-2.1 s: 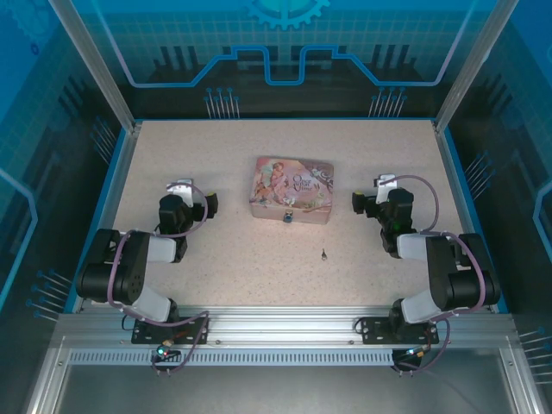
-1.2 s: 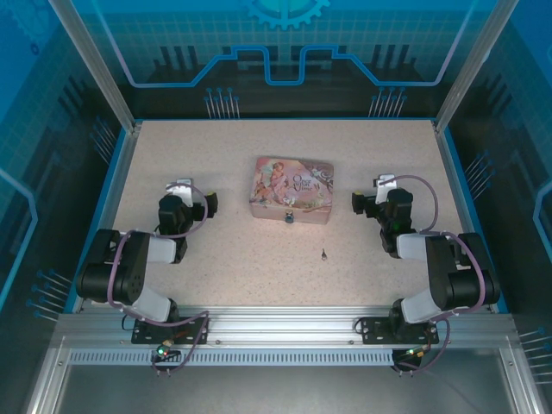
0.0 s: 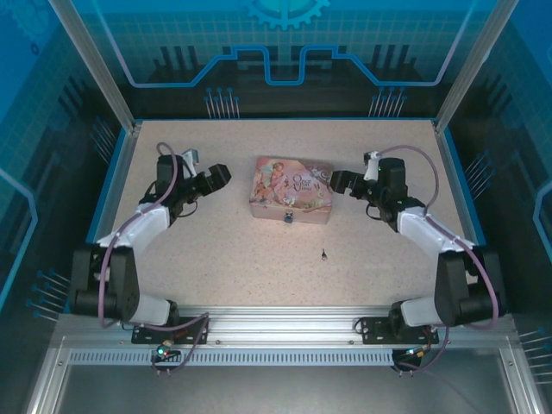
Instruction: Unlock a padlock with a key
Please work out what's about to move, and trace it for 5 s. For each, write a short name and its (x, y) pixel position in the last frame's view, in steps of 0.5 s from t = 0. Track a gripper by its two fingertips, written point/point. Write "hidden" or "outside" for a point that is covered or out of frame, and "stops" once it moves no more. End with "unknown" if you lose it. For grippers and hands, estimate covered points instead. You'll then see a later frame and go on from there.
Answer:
pink illustrated tin box: (292, 190) (292, 190) (285, 192) (279, 196) stops
small metal padlock: (289, 216) (289, 216) (280, 219) (272, 223) stops
robot's left gripper: (206, 179)/(228, 170) (239, 185)/(259, 177) (246, 187)/(266, 179) (239, 193)/(259, 185) (226, 187)/(249, 179) (210, 178)/(236, 173) (208, 181)/(234, 175) (207, 180)/(233, 175) (205, 179)/(232, 175) (202, 180)/(229, 176) (231, 189)/(251, 185)
robot's right gripper: (336, 174)/(360, 181) (320, 187)/(342, 195) (306, 190)/(328, 197) (294, 202)/(318, 207) (313, 208)/(339, 209) (319, 243)/(333, 244) (324, 252)/(333, 252) (323, 256)/(328, 256) (323, 259)/(328, 259) (321, 255)/(321, 255) (308, 220)/(308, 220)

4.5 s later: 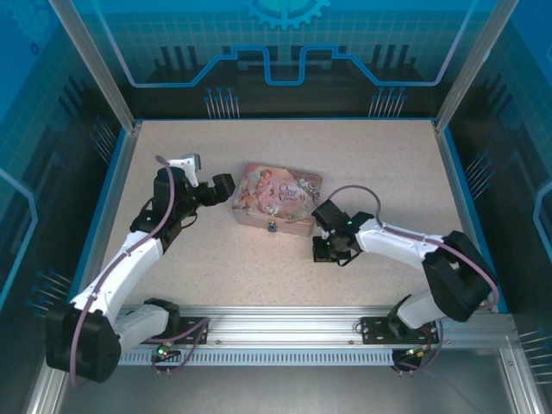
small metal key: hidden hidden (293, 203) (273, 197) hidden hidden (272, 194) (260, 190) (263, 196) (266, 202) (275, 195)
robot's left gripper: (202, 180)/(229, 176) (230, 188)/(250, 185) (263, 207)/(270, 187) (279, 212)/(275, 193) (278, 199)/(275, 191) (277, 198)/(274, 191) (269, 201)/(263, 186) (266, 201)/(260, 185) (262, 197)/(258, 187) (261, 194)/(259, 189) (237, 198)/(239, 183)
robot's right gripper: (321, 255)/(321, 255) (308, 221)/(308, 221) (298, 191)/(298, 191) (279, 190)/(279, 190) (277, 190)/(277, 190) (281, 195)/(281, 195) (278, 188)/(278, 188) (264, 183)/(264, 183) (265, 197)/(265, 197) (269, 197)/(269, 197) (281, 187)/(281, 187)

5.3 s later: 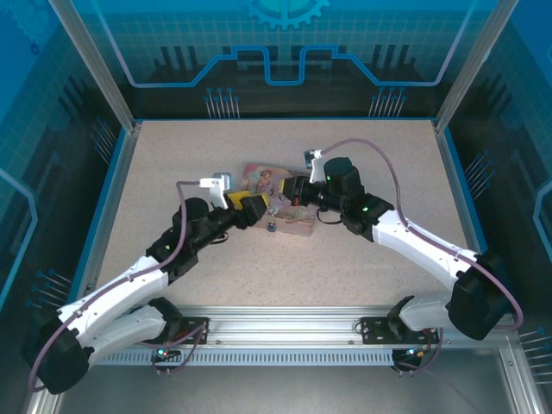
robot's left gripper: (248, 190)/(265, 193) (263, 185)/(282, 205) (270, 187)/(281, 198) (275, 187)/(280, 192) (277, 194)/(277, 194) (287, 197)/(287, 198) (292, 199)/(292, 199) (292, 198)/(292, 198) (293, 198)/(293, 198) (292, 198)/(292, 199) (278, 187)/(289, 208)
robot's right gripper: (283, 181)/(283, 181) (282, 179)/(283, 179) (282, 181)/(282, 181) (279, 184)/(280, 184) (290, 185)/(296, 187) (299, 191)/(306, 198) (292, 198)/(297, 205) (294, 203)/(300, 209) (295, 202)/(298, 207) (295, 204)/(296, 204) (306, 204)/(306, 205)

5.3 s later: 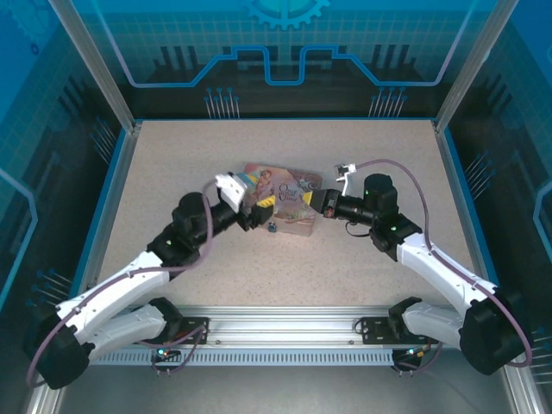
small metal key: (301, 197) (292, 192) (286, 192) (286, 191) (286, 191) (286, 191) (286, 191) (285, 193) (283, 195) (293, 198) (303, 202)
robot's left gripper: (253, 176)/(272, 193) (270, 177)/(276, 178) (276, 178)/(282, 179) (279, 177)/(285, 178) (283, 179)/(286, 180) (286, 181)/(286, 181) (284, 182)/(284, 182) (284, 185)/(284, 185) (283, 185)/(284, 185) (278, 179)/(283, 183) (225, 170)/(243, 170)
robot's right gripper: (306, 193)/(307, 194) (297, 187)/(297, 187) (292, 191)/(292, 191) (292, 191)/(292, 191) (289, 191)/(289, 191) (289, 191)/(289, 190) (294, 194)/(297, 188) (281, 199)/(283, 196) (282, 194)/(282, 194) (286, 196)/(286, 196) (317, 199)/(317, 199)

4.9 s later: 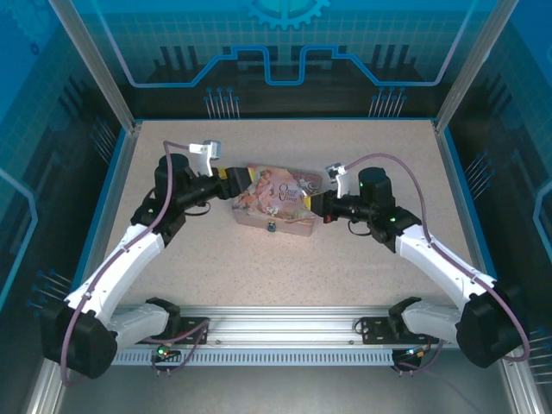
pink illustrated tin box: (278, 199) (278, 199) (278, 199) (278, 199) (278, 197) (278, 196) (280, 194) (283, 192) (285, 190) stops
robot's left gripper: (237, 168)/(252, 170) (216, 199)/(235, 198) (245, 221)/(263, 224) (256, 218)/(274, 227) (260, 222)/(277, 232) (261, 221)/(279, 231) (263, 216)/(279, 224) (266, 216)/(276, 220) (271, 213)/(279, 217) (282, 203)/(290, 205) (261, 210)/(280, 216)
robot's right gripper: (308, 198)/(308, 198) (335, 209)/(335, 209) (317, 196)/(317, 196) (293, 193)/(293, 193) (294, 193)/(294, 193) (295, 192)/(295, 193) (295, 192)/(295, 192) (295, 192)/(295, 192) (300, 186)/(300, 186) (325, 231)/(325, 231) (318, 214)/(318, 214)

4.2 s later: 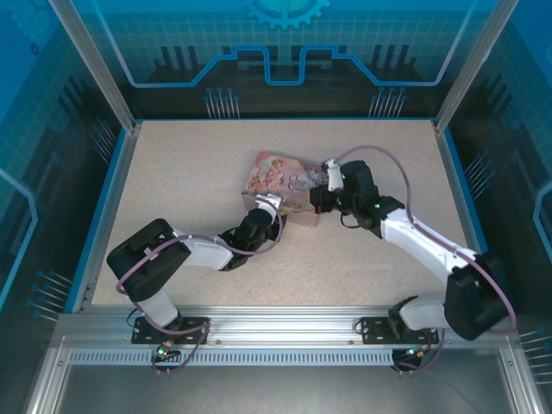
pink illustrated tin box: (286, 189) (286, 189) (286, 188) (286, 188) (287, 187) (288, 186) (289, 186) (290, 184) (291, 182) stops
robot's left gripper: (275, 207)/(283, 211) (278, 205)/(288, 208) (263, 208)/(283, 216) (266, 209)/(285, 218) (266, 208)/(285, 218) (268, 208)/(286, 216) (273, 207)/(286, 213) (277, 208)/(283, 211) (276, 204)/(281, 206) (281, 203)/(285, 204) (282, 204)/(286, 204)
robot's right gripper: (312, 192)/(312, 192) (325, 232)/(325, 232) (309, 198)/(309, 198) (301, 191)/(301, 191) (301, 192)/(301, 192) (301, 192)/(301, 192) (302, 191)/(302, 191) (302, 191)/(302, 191) (308, 190)/(308, 190) (322, 212)/(322, 212) (316, 230)/(316, 230)

